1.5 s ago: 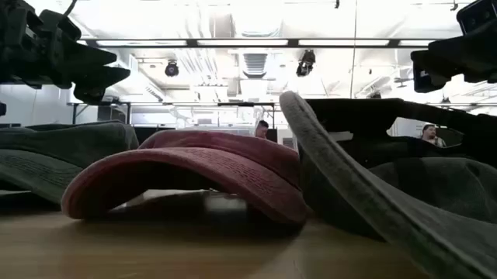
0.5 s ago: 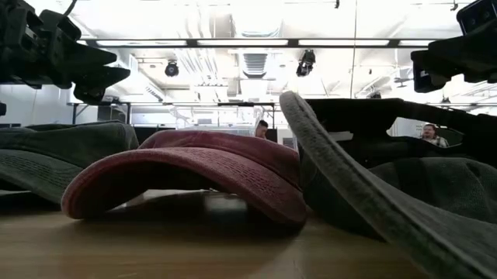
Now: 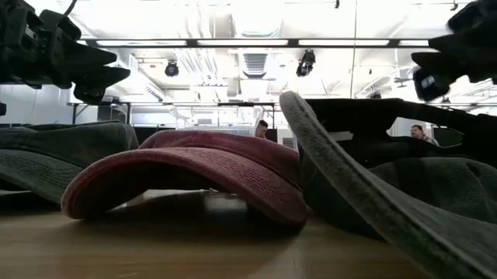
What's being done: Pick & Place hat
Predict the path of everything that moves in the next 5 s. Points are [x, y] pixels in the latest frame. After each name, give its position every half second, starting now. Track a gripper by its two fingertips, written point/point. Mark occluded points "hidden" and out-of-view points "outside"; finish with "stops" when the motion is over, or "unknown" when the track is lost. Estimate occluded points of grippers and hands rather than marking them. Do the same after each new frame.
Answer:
dark gray visor hat: [404, 182] [404, 182] [404, 182] [403, 182] [401, 181] [400, 174] [366, 70] [328, 45] [336, 90] [343, 131] [342, 139]
red visor hat: [194, 175] [194, 175] [194, 175] [194, 175] [194, 175] [191, 175] [183, 175] stops
robot's right gripper: [429, 43]/[414, 56] [425, 35]/[419, 53] [471, 41]/[490, 73] outside outside outside [431, 35]/[431, 36] [342, 23]/[342, 24] [357, 83]/[357, 83] [368, 134]/[371, 133] [332, 73]/[344, 76]

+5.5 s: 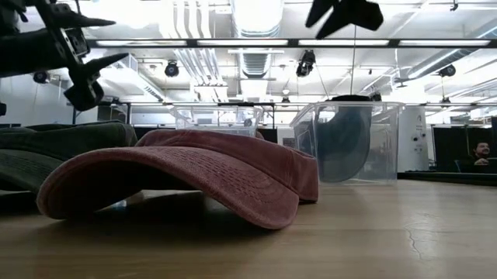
red visor hat: [183, 175] [183, 175] [183, 175] [183, 175] [183, 175] [183, 175] [183, 175] [205, 172] [227, 170] [227, 170] [226, 164]
robot's left gripper: [124, 56]/[114, 27] [124, 49]/[114, 20] [117, 47]/[109, 14] [119, 54]/[108, 27] [142, 73]/[129, 55] [153, 95]/[126, 93] [168, 103]/[146, 110] [162, 128]/[135, 136] [170, 110]/[138, 107] [194, 102]/[173, 111] [194, 145]/[172, 151]
robot's right gripper: [305, 29]/[314, 40] [305, 19]/[308, 44] [294, 39]/[296, 66] [312, 9]/[313, 62] outside/[305, 38] outside/[222, 87] [19, 46]/[94, 148] [156, 132]/[209, 186] [230, 100]/[271, 130] [218, 104]/[278, 152] [216, 133]/[260, 168]

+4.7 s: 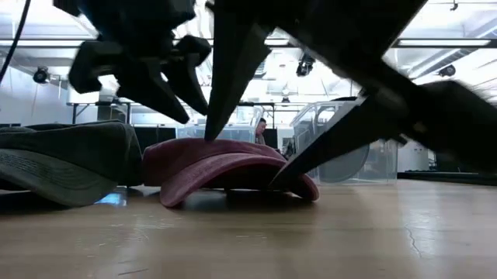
red visor hat: [227, 170] [225, 160] [224, 151] [257, 106] [262, 36] [236, 53] [226, 93] [222, 132] [220, 148] stops
dark green visor hat: [64, 163] [59, 163] [54, 163] [53, 163] [53, 163] [53, 163] [54, 164] [55, 165] [65, 165] [76, 165] [76, 165]
robot's left gripper: [206, 109]/[189, 118] [184, 178]/[161, 187] [195, 153]/[173, 154] [222, 39]/[209, 24] outside outside [58, 61]/[53, 52] [19, 126]/[6, 118] [125, 123]/[122, 109] [115, 83]/[113, 76] [64, 148]/[70, 148]
robot's right gripper: [211, 137]/[264, 179] [219, 140]/[261, 173] [222, 137]/[253, 162] [247, 82]/[248, 83] outside [259, 18]/[259, 18] [232, 79]/[234, 81] [217, 60]/[231, 72] outside/[235, 15] outside/[259, 14] outside/[262, 20]

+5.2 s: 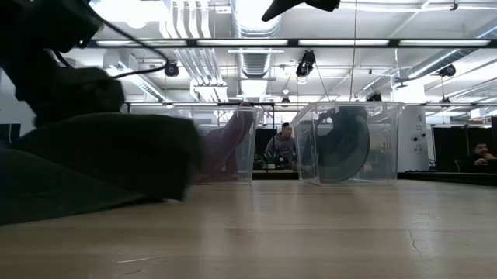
dark green visor hat: [93, 166] [121, 166] [132, 167] [132, 167] [132, 167] [151, 154] [233, 62] [304, 22] [318, 63] [330, 106] [341, 123]
robot's left gripper: [109, 171]/[115, 162] [177, 103]/[177, 80] [82, 126]/[73, 117] [57, 134]/[49, 125] [56, 137]/[48, 128] [58, 137]/[49, 128] [58, 136]/[50, 128] [66, 133]/[59, 124] [67, 132]/[63, 122] stops
robot's right gripper: outside/[262, 19] outside/[272, 7] [250, 28]/[239, 51] [195, 89]/[187, 84] [187, 131]/[185, 126] [207, 152]/[206, 152] outside outside [300, 29]/[300, 29] [328, 81]/[328, 81] [357, 114]/[359, 115]

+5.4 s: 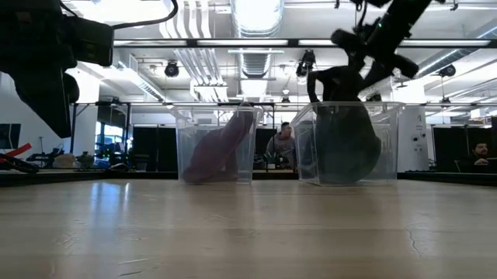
robot's left gripper: [68, 132]/[64, 122] [104, 72]/[95, 49] [145, 7]/outside [118, 30]/[107, 10] [109, 52]/[98, 36] [123, 67]/[116, 53] [126, 70]/[119, 57] [126, 79]/[119, 65] stops
robot's right gripper: [344, 90]/[355, 94] [326, 21]/[336, 31] outside/[352, 6] outside outside outside outside/[326, 5] outside/[325, 4] outside/[318, 3] outside outside

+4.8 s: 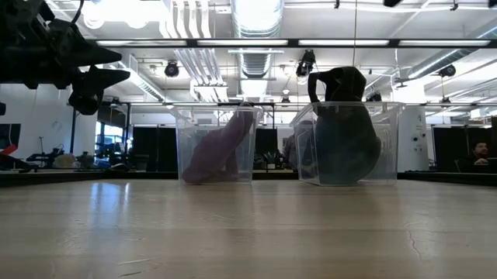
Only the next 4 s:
robot's right gripper: outside outside/[387, 2] [412, 16]/[392, 31] [416, 40]/[395, 54] [417, 53]/[397, 66] stops

